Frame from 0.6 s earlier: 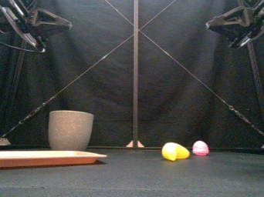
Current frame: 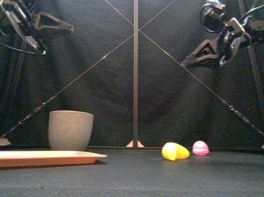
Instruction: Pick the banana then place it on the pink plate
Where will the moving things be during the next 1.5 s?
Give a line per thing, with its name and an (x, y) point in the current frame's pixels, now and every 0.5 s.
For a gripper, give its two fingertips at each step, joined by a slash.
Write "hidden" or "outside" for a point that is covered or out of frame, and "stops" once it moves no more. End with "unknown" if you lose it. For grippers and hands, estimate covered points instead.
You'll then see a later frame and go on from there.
left gripper: (73, 28)/(72, 31) (75, 34)/(74, 36) (75, 37)/(73, 40) (74, 40)/(73, 43)
right gripper: (182, 64)/(183, 66) (181, 66)/(182, 79) (186, 98)/(177, 104) (192, 131)/(171, 129)

